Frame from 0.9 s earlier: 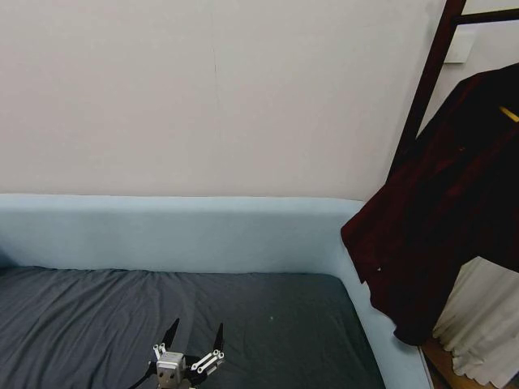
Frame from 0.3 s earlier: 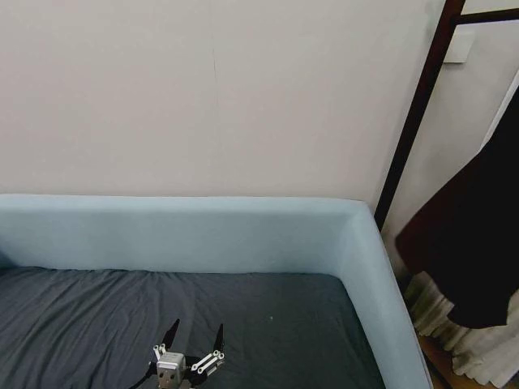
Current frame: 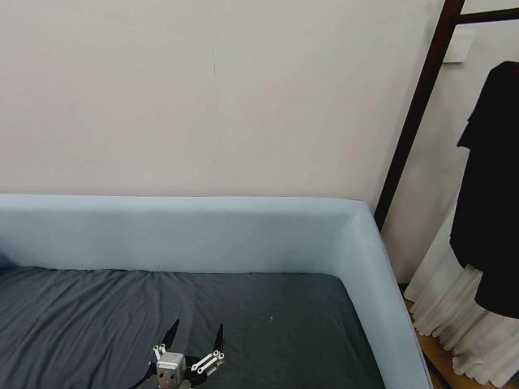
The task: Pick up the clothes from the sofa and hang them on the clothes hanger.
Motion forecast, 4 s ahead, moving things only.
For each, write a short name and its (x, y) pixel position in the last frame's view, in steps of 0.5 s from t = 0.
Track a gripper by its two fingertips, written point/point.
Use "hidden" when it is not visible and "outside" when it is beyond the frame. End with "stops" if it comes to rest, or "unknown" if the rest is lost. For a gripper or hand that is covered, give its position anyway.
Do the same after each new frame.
dark red shirt: (499, 190) (456, 142) (458, 142) (451, 138) (446, 142) (442, 148) (440, 156) (438, 158) (435, 158)
yellow clothes hanger: hidden (500, 58) (507, 45) (490, 36) (485, 37) (481, 41) (480, 50) (480, 53) (479, 55)
robot's right gripper: outside (514, 70)/(508, 72) outside (504, 46)/(499, 48) (496, 45)/(491, 46) (498, 59)/(493, 59) (494, 63)/(482, 64) (513, 29)/(470, 40) (495, 57)/(437, 68)

